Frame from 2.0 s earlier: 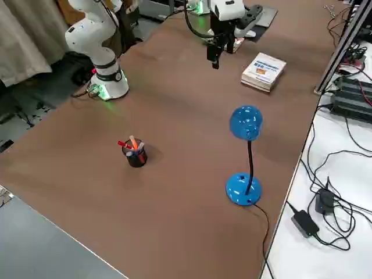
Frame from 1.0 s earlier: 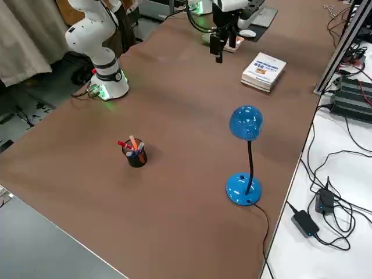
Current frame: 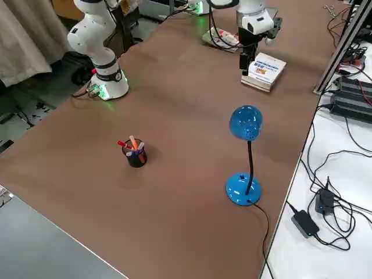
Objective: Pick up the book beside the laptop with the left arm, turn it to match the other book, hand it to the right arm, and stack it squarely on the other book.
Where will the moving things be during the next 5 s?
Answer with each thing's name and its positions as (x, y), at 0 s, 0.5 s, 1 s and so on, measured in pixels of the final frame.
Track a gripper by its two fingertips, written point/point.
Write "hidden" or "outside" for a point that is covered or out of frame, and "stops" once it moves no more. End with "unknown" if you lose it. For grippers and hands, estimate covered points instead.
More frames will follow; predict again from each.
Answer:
green and pink illustrated book: (223, 39) (223, 39) (223, 39) (223, 39) (224, 39) (225, 40) (239, 36) (252, 32) (263, 30) (271, 30) (280, 30)
robot's left gripper: outside/(235, 1) (231, 11)/(230, 17) (222, 22)/(222, 27) (220, 25)/(219, 31) (220, 27)/(219, 32) (222, 31)/(221, 32) (227, 30)/(227, 31) (246, 20)/(246, 21) (260, 7)/(261, 8) (273, 8)/(275, 9) (279, 18)/(281, 20)
robot's right gripper: (246, 74)/(252, 61) (247, 67)/(252, 54) stops

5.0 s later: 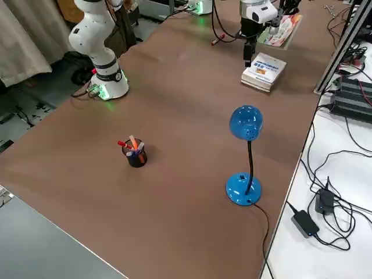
green and pink illustrated book: (280, 30) (276, 38) (273, 46) (270, 53) (268, 56) (266, 58) (266, 59) (265, 60) stops
robot's left gripper: (279, 18)/(281, 20) (276, 28)/(277, 30) (281, 34)/(284, 36) (281, 40)/(284, 41) (281, 43)/(283, 44) (279, 45)/(282, 46) (277, 49)/(279, 50) (277, 49)/(280, 50) (274, 46)/(286, 50) (281, 34)/(295, 37) (288, 6)/(302, 7)
robot's right gripper: (248, 65)/(252, 53) (248, 66)/(252, 54) (248, 66)/(252, 54) (248, 66)/(252, 54) (248, 66)/(252, 54) (248, 66)/(252, 54) (248, 66)/(252, 54) (248, 66)/(252, 54) (248, 67)/(252, 55) (248, 67)/(251, 56) (247, 64)/(248, 62)

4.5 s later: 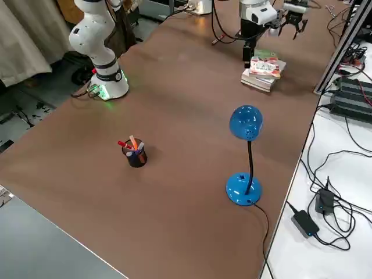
robot's left gripper: (281, 34)/(295, 37) (288, 6)/(302, 7) outside outside outside outside outside outside stops
robot's right gripper: (248, 67)/(251, 56) (247, 64)/(248, 62) (254, 57)/(254, 57) (261, 53)/(261, 53) (271, 52)/(271, 52) (273, 54)/(273, 54) (271, 59)/(271, 59) (273, 60)/(273, 60) (274, 62)/(274, 62) stops

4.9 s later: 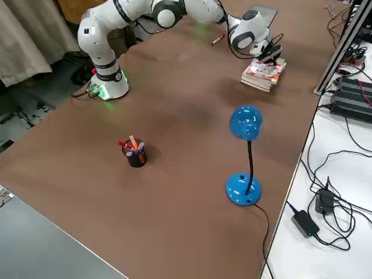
robot's right gripper: (275, 64)/(275, 64) (275, 64)/(275, 64) (275, 64)/(275, 64) (275, 65)/(276, 64) (276, 65)/(276, 65) (276, 66)/(276, 65) (276, 60)/(277, 60) (281, 58)/(281, 58) (274, 69)/(275, 68) (268, 70)/(268, 70) (263, 74)/(263, 74)

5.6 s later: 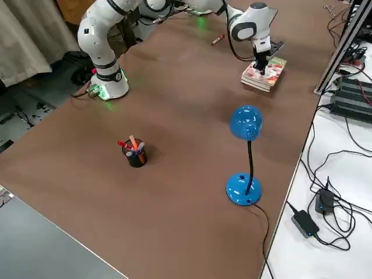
robot's right gripper: (263, 73)/(263, 73) (262, 72)/(262, 72) (261, 72)/(261, 72) (260, 71)/(260, 71) (261, 70)/(261, 70) (267, 66)/(269, 64) (275, 60)/(284, 49) (274, 61)/(283, 49) (247, 73)/(256, 57) (219, 46)/(230, 32) (217, 48)/(227, 34)

